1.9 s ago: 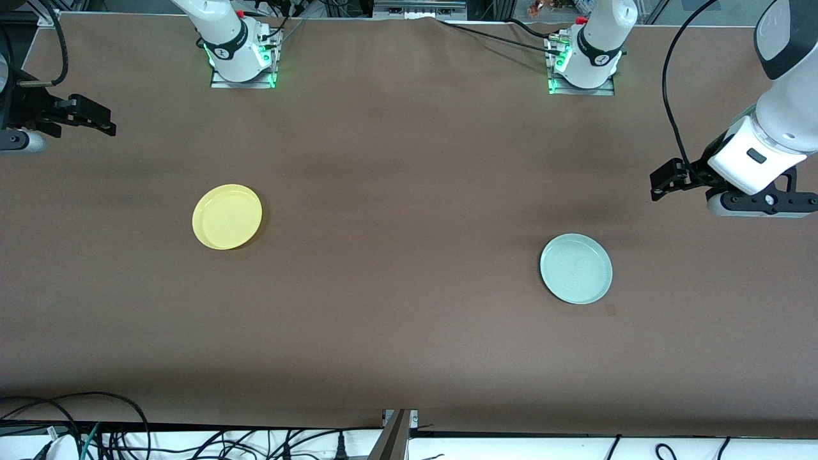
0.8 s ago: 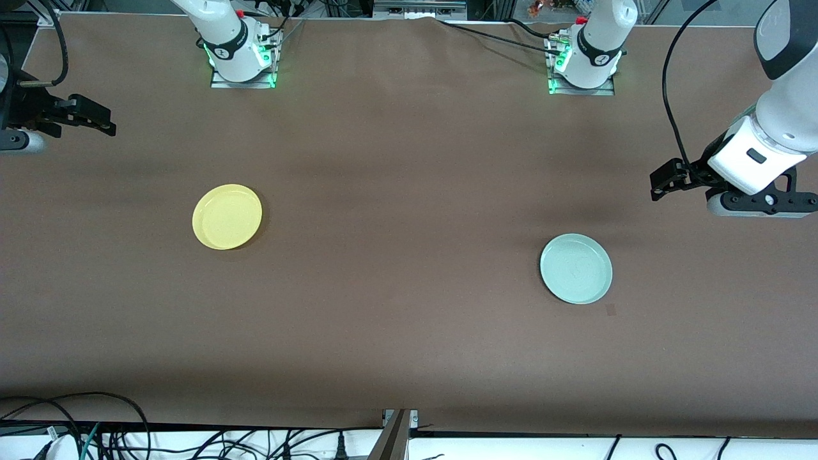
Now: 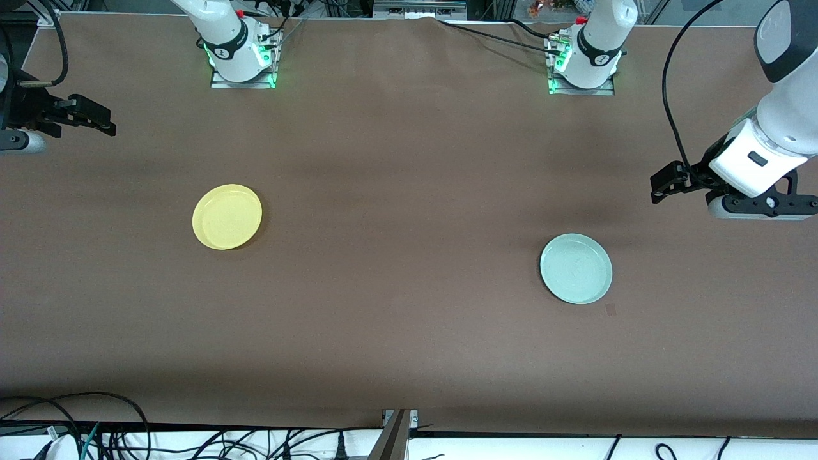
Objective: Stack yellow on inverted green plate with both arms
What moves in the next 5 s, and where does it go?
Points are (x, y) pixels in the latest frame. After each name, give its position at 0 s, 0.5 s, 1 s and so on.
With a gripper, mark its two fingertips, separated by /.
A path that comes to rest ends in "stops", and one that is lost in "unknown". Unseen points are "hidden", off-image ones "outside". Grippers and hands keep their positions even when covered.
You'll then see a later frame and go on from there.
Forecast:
pale green plate: (576, 268) (576, 268) (576, 268) (576, 268) (576, 268) (576, 268) (576, 268) (575, 264) (571, 262) (548, 252) (510, 242)
robot's left gripper: (654, 199)/(704, 200) (642, 211)/(690, 212) (637, 226)/(680, 228) (630, 231)/(672, 234) (614, 249)/(651, 251) (595, 260)/(629, 261) (595, 264)/(618, 265) (605, 266)/(607, 266) (610, 267)/(611, 267) (593, 256)/(595, 256) (535, 229)/(536, 229)

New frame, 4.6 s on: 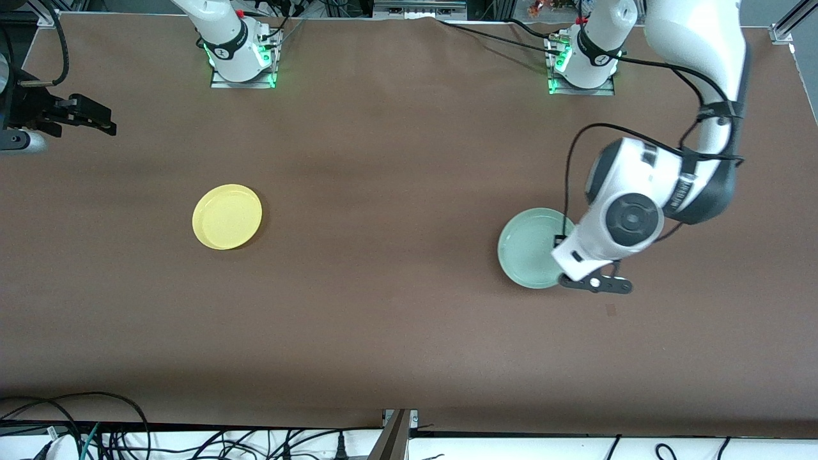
pale green plate: (538, 248) (500, 240) (465, 231) (457, 234) (442, 231) (441, 229) (439, 226) (424, 221) (408, 216) (395, 225) (403, 237)
robot's left gripper: (576, 248)/(577, 248) (524, 225)/(525, 225) (490, 220)/(491, 220) (471, 224)/(471, 224) (447, 222)/(447, 221) (447, 219)/(448, 218) (441, 211)/(443, 209) (426, 208)/(433, 198) (393, 206)/(409, 198) (362, 220)/(386, 221) (364, 240)/(393, 244)

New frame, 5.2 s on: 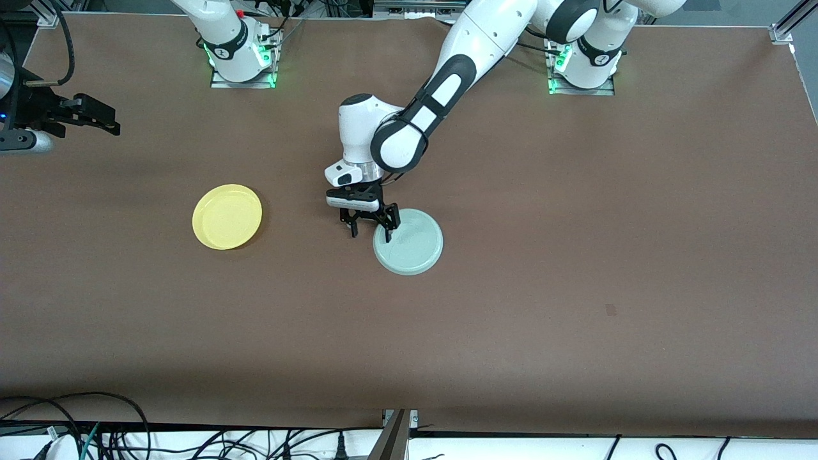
robot's left gripper: (356, 235)/(387, 240) (346, 231)/(381, 232) (376, 237)/(413, 225) (460, 221)/(501, 204) (556, 197)/(606, 190) (650, 175)/(705, 178) (667, 152)/(724, 155) (673, 160)/(728, 162) (686, 147)/(739, 149) (683, 142)/(736, 145) (688, 146)/(742, 151)
robot's right gripper: (66, 132)/(116, 130) (66, 132)/(116, 130) (65, 132)/(116, 130) (66, 132)/(116, 130) (66, 132)/(116, 130) (66, 132)/(116, 130) (65, 132)/(116, 130) (64, 131)/(114, 130) (97, 160)/(141, 159) (152, 205)/(185, 208) (174, 220)/(201, 221)

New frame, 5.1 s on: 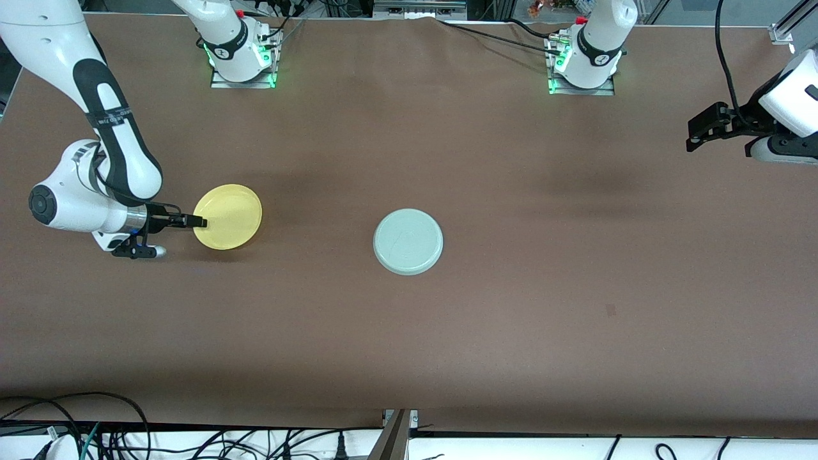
yellow plate: (227, 216) (228, 222) (228, 229) (239, 234) (279, 236) (316, 237) (351, 235) (391, 244) (407, 240) stops
robot's left gripper: (690, 146)/(744, 150) (680, 149)/(734, 154) stops
robot's right gripper: (180, 222)/(204, 223) (195, 223)/(201, 223) (197, 223)/(198, 223) (203, 230)/(203, 230) (243, 234)/(244, 234) (286, 239)/(287, 239) (313, 237)/(314, 237) (358, 246)/(359, 246) (371, 242)/(372, 242) (377, 240)/(380, 239) (354, 248)/(379, 241)

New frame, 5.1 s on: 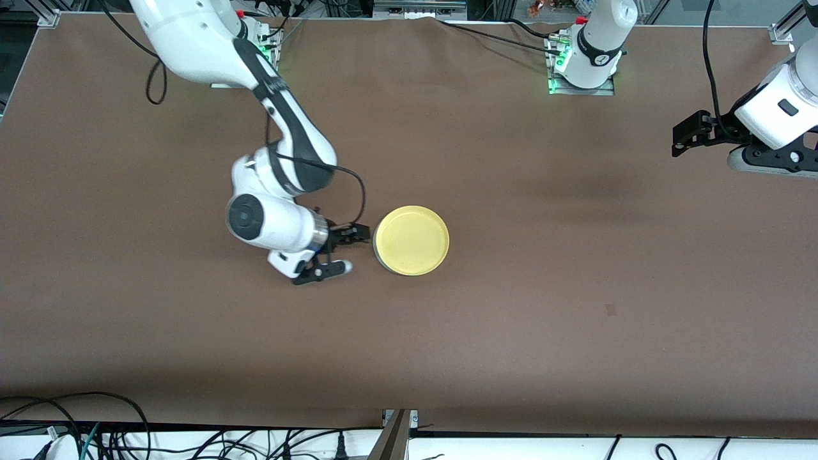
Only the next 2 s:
robot's left gripper: (675, 151)/(729, 157) (675, 151)/(728, 157) (660, 149)/(713, 156) (657, 147)/(710, 155) unknown
robot's right gripper: (337, 248)/(368, 240) (224, 223)/(266, 216) (149, 200)/(197, 196) (118, 176)/(166, 173) unknown

